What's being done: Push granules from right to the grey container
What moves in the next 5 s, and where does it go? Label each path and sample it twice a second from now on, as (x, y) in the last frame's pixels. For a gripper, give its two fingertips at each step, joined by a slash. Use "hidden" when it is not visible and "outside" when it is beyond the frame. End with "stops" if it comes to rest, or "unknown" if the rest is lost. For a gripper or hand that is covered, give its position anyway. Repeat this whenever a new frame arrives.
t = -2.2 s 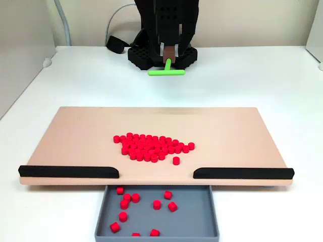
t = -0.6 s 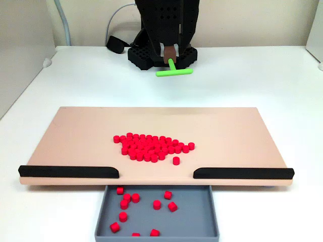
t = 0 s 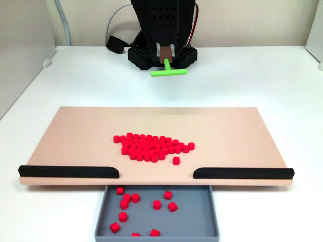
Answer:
green T-shaped pusher with brown handle: (168, 63) (153, 63) (117, 70) (86, 83) (65, 105) (69, 119) (72, 135) (71, 143) (78, 144) (85, 145) (93, 146)
robot gripper: (157, 55)/(174, 55) (144, 55)/(160, 54) (99, 65)/(114, 59) (63, 80)/(76, 70) (39, 103)/(52, 92) (42, 117)/(56, 105) (44, 133)/(58, 120) (42, 141)/(56, 129) (49, 143)/(62, 130) (56, 145)/(69, 131) (63, 146)/(75, 132)

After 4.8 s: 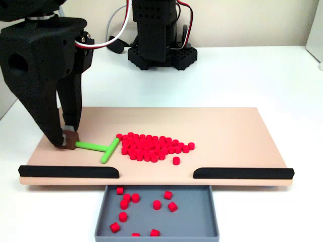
green T-shaped pusher with brown handle: (90, 146) (96, 147) (100, 148) (103, 149) (106, 150) (107, 152) (110, 153) (113, 155) (116, 157) (118, 158) (119, 159)
pile of red granules: (151, 147) (152, 147) (153, 147) (154, 147) (154, 148) (155, 148) (156, 148) (158, 149) stops
robot gripper: (61, 146)/(73, 132) (67, 147)/(78, 133) (70, 148)/(82, 134) (73, 149)/(85, 135) (77, 150)/(87, 136) (78, 151)/(90, 136) (80, 151)/(93, 137) (84, 152)/(98, 137) (87, 152)/(102, 138) (89, 152)/(105, 139) (90, 152)/(107, 139)

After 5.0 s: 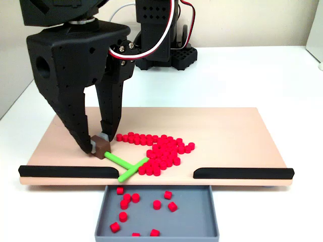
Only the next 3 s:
green T-shaped pusher with brown handle: (119, 159) (118, 161) (121, 164) (123, 168) (144, 84) (156, 63) (159, 53)
robot gripper: (90, 152)/(107, 139) (92, 152)/(111, 140) (95, 153)/(115, 143) (99, 155)/(121, 148) (128, 75)/(151, 74) (150, 55)/(167, 56) (152, 48)/(168, 49)

